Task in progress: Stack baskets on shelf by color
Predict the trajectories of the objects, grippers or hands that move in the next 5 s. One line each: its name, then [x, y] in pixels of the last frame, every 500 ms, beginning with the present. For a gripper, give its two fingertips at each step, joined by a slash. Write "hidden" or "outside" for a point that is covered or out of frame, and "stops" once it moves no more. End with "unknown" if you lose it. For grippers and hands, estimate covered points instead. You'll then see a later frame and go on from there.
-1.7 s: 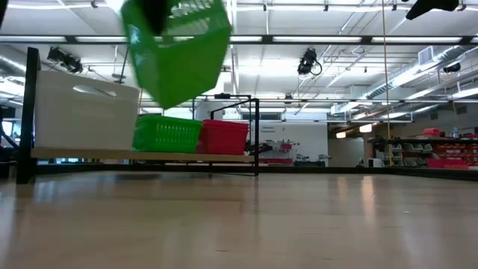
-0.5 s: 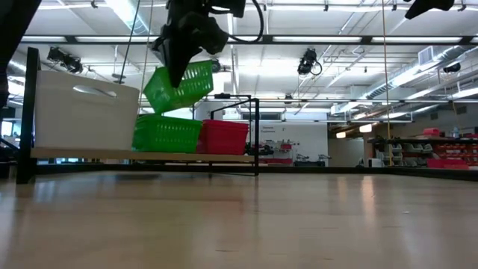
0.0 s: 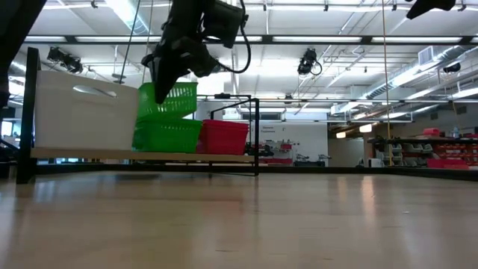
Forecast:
green perforated basket: [166, 102] [167, 103] [167, 103] [168, 104] [167, 104] [167, 103] [167, 108] [167, 119] [167, 131] stops
robot's left gripper: [157, 102]/[157, 102] [156, 103]/[157, 103] [156, 102]/[157, 102] [153, 103]/[161, 103] [156, 103]/[159, 103] [156, 103]/[158, 103] [157, 104]/[159, 104] [160, 105]/[164, 105] [162, 105]/[166, 105] [164, 113]/[168, 113] [170, 122]/[173, 122]

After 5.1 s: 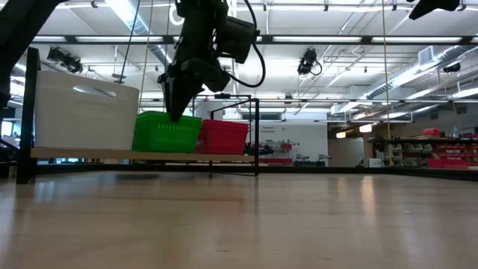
robot's left gripper: [170, 122]/[173, 122] [170, 122]/[171, 122] [170, 122]/[172, 122] [170, 122]/[172, 122] [171, 122]/[173, 122] [160, 115]/[164, 116] [202, 86]/[207, 84] outside outside outside outside
robot's right gripper: [409, 2]/[410, 19] [409, 2]/[410, 19] [409, 2]/[410, 19] [409, 2]/[410, 19] [409, 2]/[410, 20] [409, 2]/[410, 20] [411, 0]/[412, 19] [424, 3]/[425, 21] [457, 7]/[461, 30] outside/[466, 22] outside

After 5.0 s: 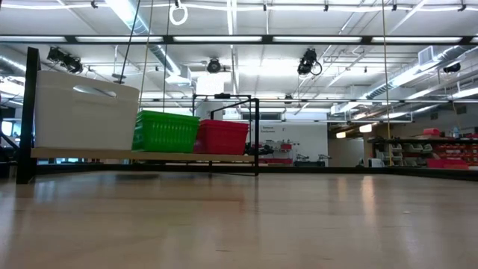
white basket with handle cutouts: hidden hidden hidden hidden [280, 91] [272, 132] [267, 148] [267, 148] [267, 148] [267, 148] [261, 133]
robot's left gripper: outside outside outside outside outside outside outside outside [287, 86]/[321, 63] [288, 140]/[324, 127] [298, 159]/[300, 159]
robot's right gripper: outside outside outside [466, 129]/[465, 133] [299, 66]/[298, 68] [309, 81]/[294, 93] [413, 35]/[380, 57] outside outside/[419, 3] outside/[417, 5] outside/[416, 7]

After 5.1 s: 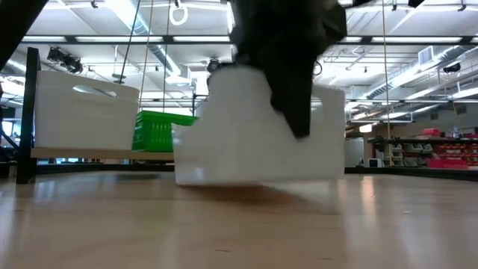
white basket with handle cutouts: [260, 129] [191, 58] [152, 15] [147, 19] [99, 39] [86, 57] [85, 73] [90, 81] [88, 93] [84, 102] [80, 101]
robot's left gripper: [297, 143]/[299, 142] outside outside outside [103, 24]/[104, 24] [94, 53]/[95, 53] [82, 75]/[82, 75] [98, 80]/[98, 79] [96, 83]/[98, 82] [89, 84]/[90, 83] [79, 81]/[79, 80]
robot's right gripper: outside/[414, 7] outside/[404, 9] outside/[401, 8] outside/[401, 8] outside/[400, 8] [414, 8]/[405, 24] [419, 10]/[409, 27] [420, 10]/[410, 27] [422, 9]/[411, 26] stops

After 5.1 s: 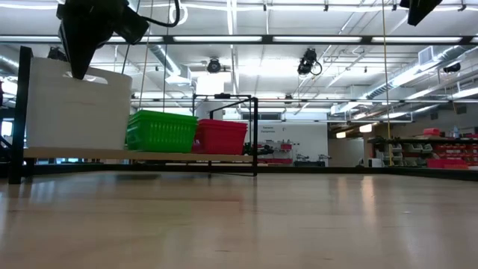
robot's left gripper: [78, 80]/[79, 80] [96, 67]/[98, 65] [109, 50]/[112, 47] outside outside outside outside outside outside [109, 4]/[109, 4] [115, 11]/[112, 8]
robot's right gripper: [424, 8]/[413, 26] [421, 9]/[411, 27] [415, 2]/[406, 21] outside/[397, 10] outside outside outside [387, 6]/[387, 6] [385, 21]/[385, 22] [384, 33]/[384, 33] [384, 34]/[384, 34]

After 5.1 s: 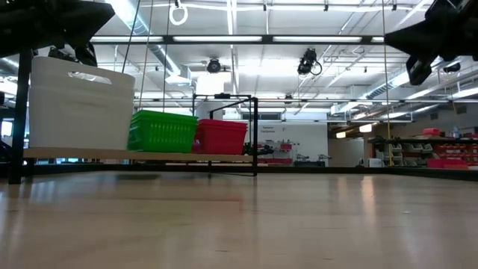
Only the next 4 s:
robot's right gripper: [383, 38]/[383, 39] [385, 48]/[385, 49] stops

